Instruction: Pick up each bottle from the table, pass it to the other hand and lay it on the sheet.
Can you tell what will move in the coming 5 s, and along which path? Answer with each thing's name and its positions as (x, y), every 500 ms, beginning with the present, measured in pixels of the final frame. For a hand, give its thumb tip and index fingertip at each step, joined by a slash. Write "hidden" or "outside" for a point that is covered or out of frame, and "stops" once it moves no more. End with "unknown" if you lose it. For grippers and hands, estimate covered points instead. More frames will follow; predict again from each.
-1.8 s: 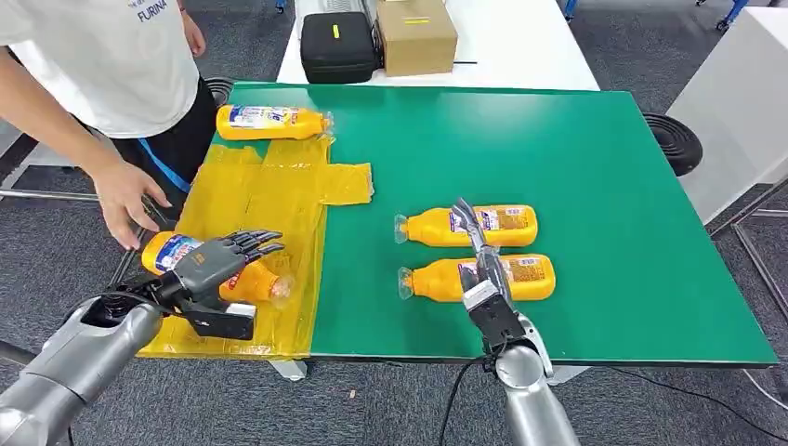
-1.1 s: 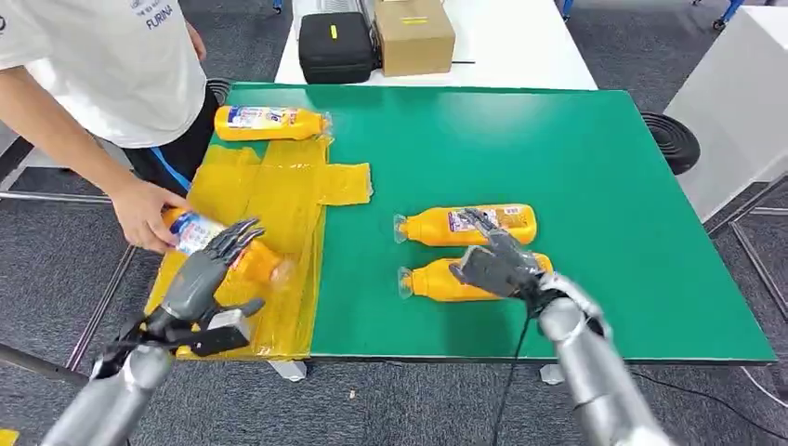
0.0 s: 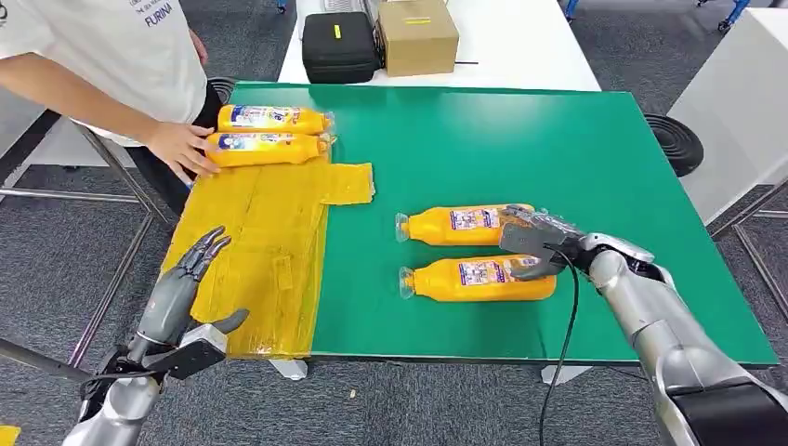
orange detergent bottle: (479, 278) (479, 278) (479, 278) (479, 278) (479, 278) (479, 278) (482, 281) (484, 283) (482, 286) (458, 277) (406, 250)
left robot hand: (248, 312)/(230, 239) (238, 325)/(219, 253) (235, 327)/(216, 254) (233, 329)/(214, 256) (235, 326)/(217, 253) (239, 323)/(222, 250) (241, 327)/(225, 254) (243, 330)/(228, 256) (244, 328)/(229, 254) (245, 321)/(231, 253) (248, 308)/(240, 254)
right robot hand: (508, 274)/(500, 212) (491, 269)/(478, 201) (476, 267)/(463, 208) (461, 265)/(449, 214) (470, 296)/(463, 239) (485, 299)/(479, 255) (505, 311)/(495, 254) (517, 315)/(505, 256) (516, 312)/(503, 261) (490, 309)/(483, 256) (433, 295)/(440, 236)
human hand on the left: (214, 129)/(219, 150) (179, 140)/(190, 158) (171, 147)/(177, 162) (163, 153)/(164, 167) (161, 155)/(161, 169) (161, 154)/(162, 168) (179, 134)/(176, 145) (174, 120)/(168, 130) (144, 115)/(138, 127) (117, 116)/(110, 128) (75, 124)/(68, 137)

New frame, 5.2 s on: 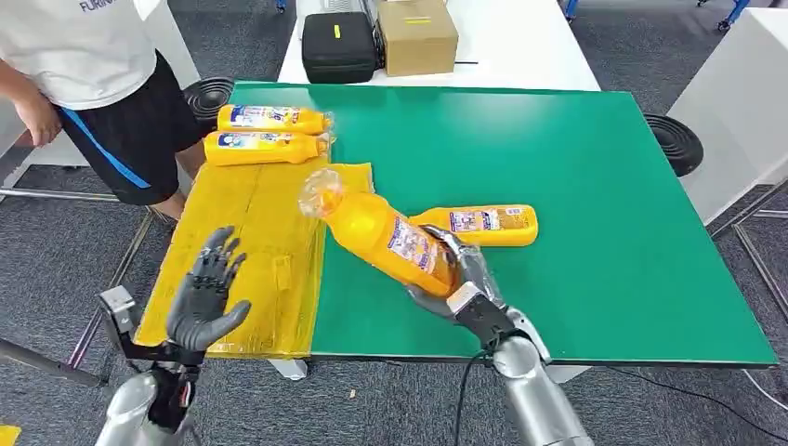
orange detergent bottle: (385, 239) (341, 253) (326, 260) (311, 274) (309, 283) (309, 286) (299, 276) (256, 224) (218, 192) (215, 230) (212, 267)
left robot hand: (249, 303)/(244, 255) (297, 297)/(295, 254) (311, 293)/(303, 246) (315, 293)/(321, 227) (320, 293)/(327, 241) (321, 292)/(329, 249) (317, 281)/(314, 243) (286, 239)/(257, 196) (249, 218)/(217, 162) (251, 259)/(242, 212) (252, 299)/(267, 262)
right robot hand: (410, 290)/(422, 228) (368, 303)/(379, 245) (355, 310)/(363, 253) (336, 325)/(345, 269) (332, 341)/(341, 282) (330, 345)/(336, 270) (350, 314)/(360, 250) (382, 299)/(375, 241) (410, 289)/(398, 227) (426, 282)/(414, 219) (442, 275)/(430, 211)
human hand on the left: (58, 127)/(52, 140) (59, 124)/(53, 137) (60, 127)/(54, 139) (63, 126)/(57, 139) (63, 127)/(57, 139) (65, 127)/(59, 140) (69, 131)/(62, 143) (80, 138)/(70, 146) (87, 139)/(76, 146) (88, 138)/(82, 149) (90, 137)/(89, 152)

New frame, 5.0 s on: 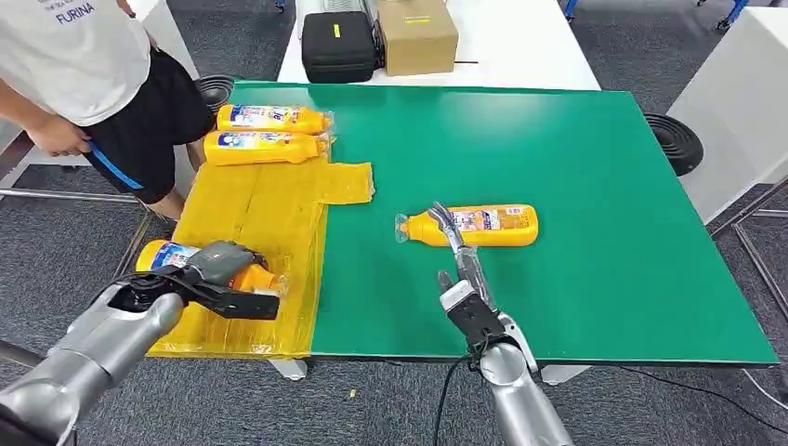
orange detergent bottle: (212, 267) (224, 264) (232, 267) (236, 272) (236, 275) (235, 277) (235, 277) (235, 277) (241, 240) (261, 181) (261, 179)
left robot hand: (252, 299)/(267, 262) (263, 296)/(279, 260) (272, 299)/(296, 258) (266, 305)/(301, 258) (257, 304)/(293, 257) (249, 296)/(282, 254) (232, 283)/(264, 235) (244, 250)/(260, 198) (291, 261)/(276, 190) stops
right robot hand: (442, 275)/(430, 211) (445, 273)/(434, 211) (448, 273)/(438, 211) (448, 274)/(439, 211) (449, 275)/(440, 213) (449, 277)/(441, 216) (448, 277)/(440, 217) (431, 274)/(441, 217) (495, 203)/(515, 160) (501, 239)/(505, 177) (491, 251)/(488, 191)
human hand on the left: (90, 137)/(89, 152) (107, 129)/(106, 142) (136, 118)/(129, 128) (152, 118)/(143, 127) (156, 129)/(149, 139) (148, 143)/(145, 156) (156, 206)/(146, 229) (182, 224)/(170, 281) (207, 207)/(202, 230) (219, 160)/(230, 176) (208, 155)/(209, 171)
human hand on the right: outside outside (206, 53)/(211, 59) (212, 52)/(215, 58) outside (222, 63)/(227, 70) (211, 68)/(214, 74) outside outside (214, 67)/(219, 73) outside

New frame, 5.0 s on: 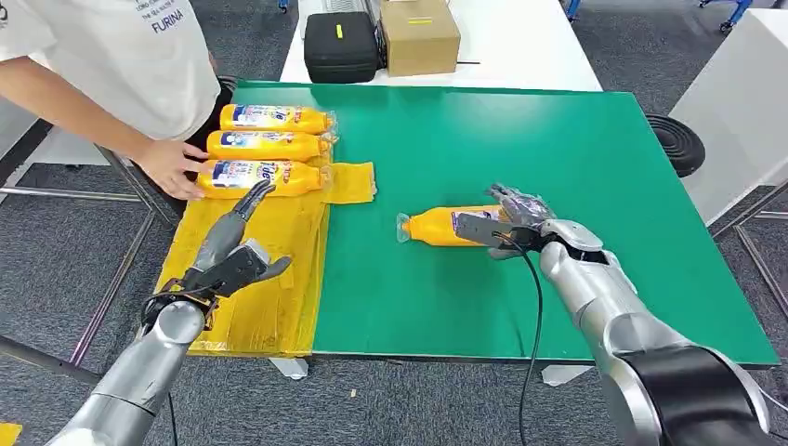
left robot hand: (289, 260)/(275, 186) (291, 263)/(277, 190) (293, 266)/(279, 194) (295, 266)/(282, 196) (298, 269)/(284, 197) (300, 268)/(285, 196) (300, 266)/(287, 195) (302, 266)/(288, 195) (316, 265)/(307, 193) (330, 266)/(323, 193) (331, 265)/(321, 195)
right robot hand: (491, 251)/(488, 191) (511, 258)/(509, 199) (530, 266)/(531, 207) (539, 267)/(543, 211) (552, 255)/(553, 195) (545, 250)/(546, 190) (529, 253)/(527, 193) (527, 251)/(524, 192) (507, 265)/(512, 213) (499, 265)/(504, 216) (497, 265)/(500, 217)
human hand on the left: (208, 155)/(209, 171) (192, 139)/(192, 156) (175, 123)/(175, 140) (149, 117)/(146, 134) (170, 103)/(178, 118) (255, 120)/(262, 137) (410, 207)/(410, 234) (409, 217)/(404, 241) (369, 111)/(376, 121) outside outside
human hand on the right: outside outside outside (218, 52)/(223, 59) (216, 63)/(222, 70) (214, 70)/(218, 78) outside outside outside outside (220, 65)/(224, 73)

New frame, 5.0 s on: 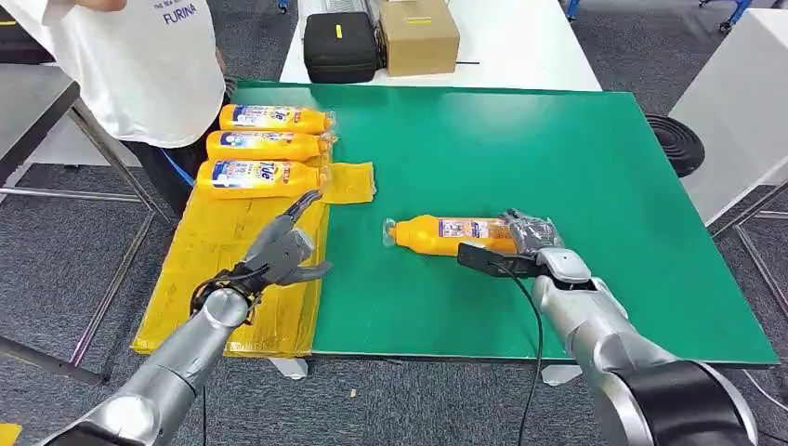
orange detergent bottle: (457, 235) (457, 235) (452, 234) (452, 218) (446, 196) (441, 174) (402, 186) (391, 186) (373, 189) (343, 202) (325, 215)
left robot hand: (331, 265)/(321, 195) (330, 267)/(321, 196) (330, 271)/(321, 201) (326, 274)/(316, 203) (304, 260)/(298, 217) (283, 247)/(279, 230) (309, 241)/(306, 224) (330, 239)/(324, 217) (336, 230)/(324, 208) (340, 225)/(317, 200) (341, 225)/(313, 200)
right robot hand: (497, 265)/(500, 217) (497, 264)/(499, 218) (496, 262)/(499, 216) (496, 248)/(501, 200) (491, 233)/(501, 183) (485, 219)/(500, 166) (453, 232)/(462, 177) (441, 236)/(451, 186) (421, 242)/(431, 194) (395, 252)/(402, 206) (373, 264)/(379, 219)

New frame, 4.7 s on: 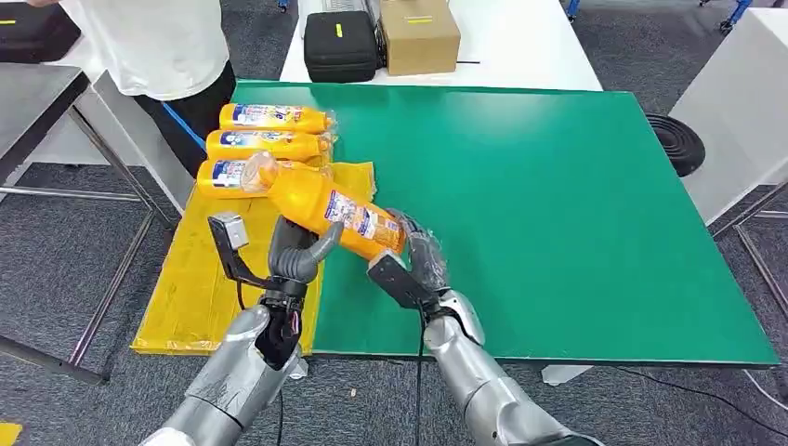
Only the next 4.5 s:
orange detergent bottle: (329, 209) (322, 218) (318, 224) (315, 228) (311, 230) (313, 230) (285, 216) (249, 166) (231, 149) (233, 219)
left robot hand: (341, 224)/(314, 197) (340, 226)/(313, 202) (339, 229)/(311, 205) (333, 230)/(306, 207) (328, 233)/(302, 208) (331, 236)/(303, 207) (308, 223)/(272, 191) (273, 187)/(236, 134) (262, 180)/(241, 116) (261, 252)/(269, 201)
right robot hand: (383, 256)/(388, 212) (367, 269)/(373, 223) (356, 280)/(361, 234) (350, 291)/(355, 243) (345, 296)/(352, 248) (341, 303)/(352, 245) (346, 290)/(361, 228) (384, 283)/(389, 221) (411, 282)/(413, 215) (485, 284)/(518, 219)

